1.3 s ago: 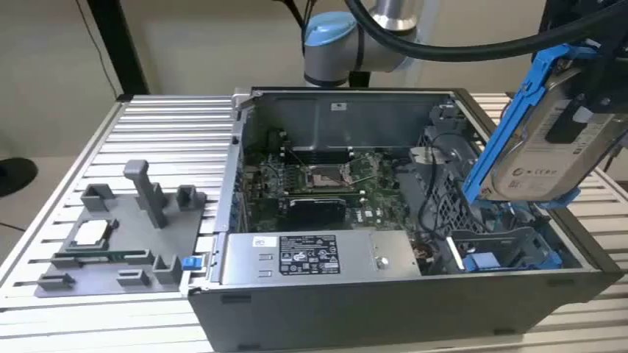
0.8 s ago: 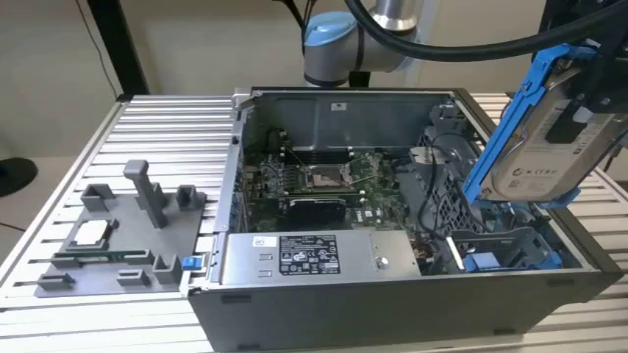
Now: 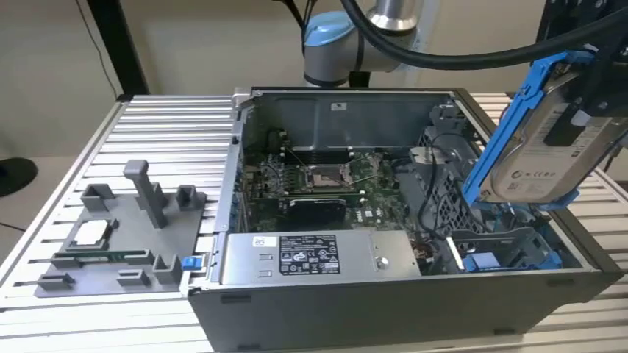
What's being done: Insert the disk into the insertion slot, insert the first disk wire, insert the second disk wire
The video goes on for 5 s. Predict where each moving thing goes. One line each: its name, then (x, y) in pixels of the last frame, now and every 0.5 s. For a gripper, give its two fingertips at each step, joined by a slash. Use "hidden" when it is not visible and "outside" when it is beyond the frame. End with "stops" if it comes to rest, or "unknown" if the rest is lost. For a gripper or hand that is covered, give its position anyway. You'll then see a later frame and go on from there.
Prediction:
hard disk in blue caddy: (548, 135) (548, 138) (547, 141) (547, 144) (546, 145) (545, 148) (544, 150) (544, 151) (544, 154) (543, 161) (543, 168)
gripper: (549, 134)/(549, 134) (548, 138)/(548, 138) (548, 143)/(548, 143) (548, 143)/(548, 143) (547, 144)/(547, 144) (546, 146)/(546, 146) (545, 148)/(545, 148) (545, 148)/(545, 148) (545, 151)/(545, 151) (543, 159)/(543, 159) (544, 165)/(544, 165)

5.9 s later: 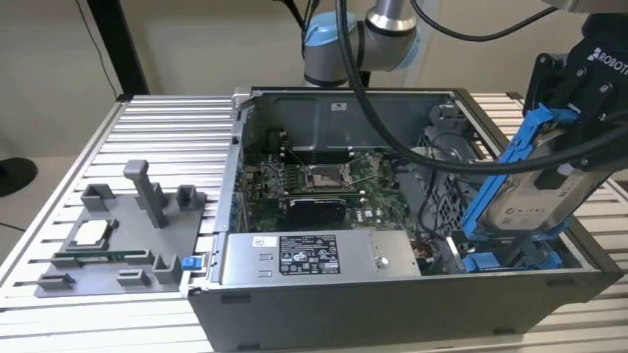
hard disk in blue caddy: (539, 179) (534, 185) (530, 190) (528, 193) (527, 195) (527, 198) (532, 189) (536, 186) (537, 188) (538, 191) (535, 193)
gripper: (538, 177)/(538, 177) (534, 183)/(534, 183) (530, 185)/(530, 185) (528, 188)/(528, 188) (526, 191)/(526, 191) (524, 193)/(524, 193) (527, 188)/(527, 188) (535, 177)/(535, 177) (543, 182)/(543, 182) (543, 190)/(543, 190) (533, 190)/(533, 190)

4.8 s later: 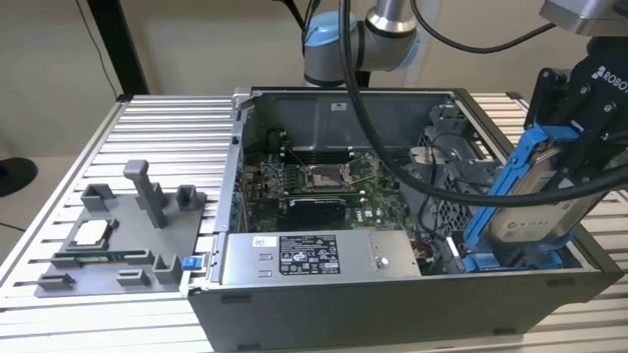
hard disk in blue caddy: (539, 193) (530, 193) (523, 192) (519, 191) (519, 191) (521, 192) (524, 193) stops
gripper: (537, 190)/(537, 190) (527, 190)/(527, 190) (520, 189)/(520, 189) (515, 189)/(515, 189) (514, 190)/(514, 190) (520, 191)/(520, 191) (525, 192)/(525, 192) stops

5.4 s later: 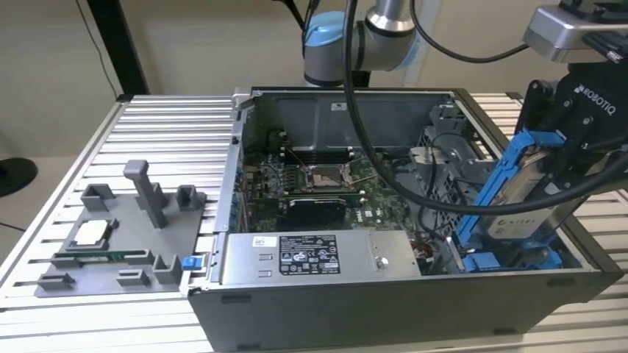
hard disk in blue caddy: (528, 195) (525, 198) (522, 201) (518, 204) (515, 207) (513, 210) (510, 213) (507, 216) (503, 223) (489, 247) (479, 263)
gripper: (530, 192)/(530, 192) (528, 193)/(528, 193) (526, 195)/(526, 195) (523, 198)/(523, 198) (519, 203)/(519, 203) (515, 208)/(515, 208) (512, 212)/(512, 212) (512, 213)/(512, 213) (511, 214)/(511, 214) (499, 179)/(538, 239) (500, 178)/(540, 237)

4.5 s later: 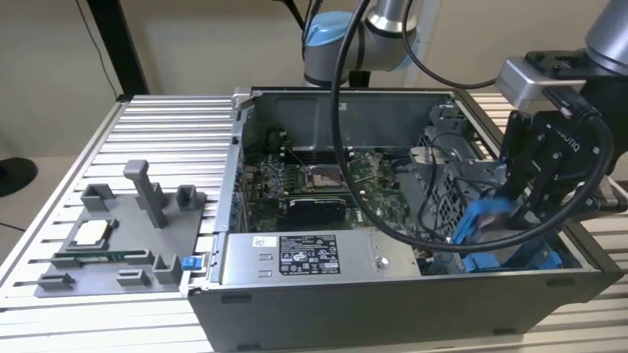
hard disk in blue caddy: (489, 247) (479, 263) (475, 269) stops
gripper: (499, 179)/(538, 239) (500, 178)/(540, 237) (504, 170)/(546, 230) (506, 165)/(548, 224) (506, 163)/(548, 222) (504, 162)/(546, 220) (501, 160)/(541, 217) stops

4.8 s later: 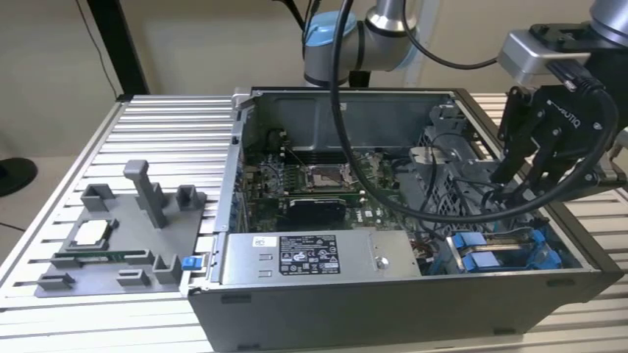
gripper: (497, 158)/(535, 216) (497, 159)/(536, 218) (497, 159)/(536, 218) (496, 160)/(535, 219) (496, 160)/(534, 218) (494, 156)/(531, 215) (493, 153)/(528, 212) (493, 153)/(528, 212) (494, 154)/(529, 214) (503, 188)/(503, 188) (503, 188)/(503, 188)

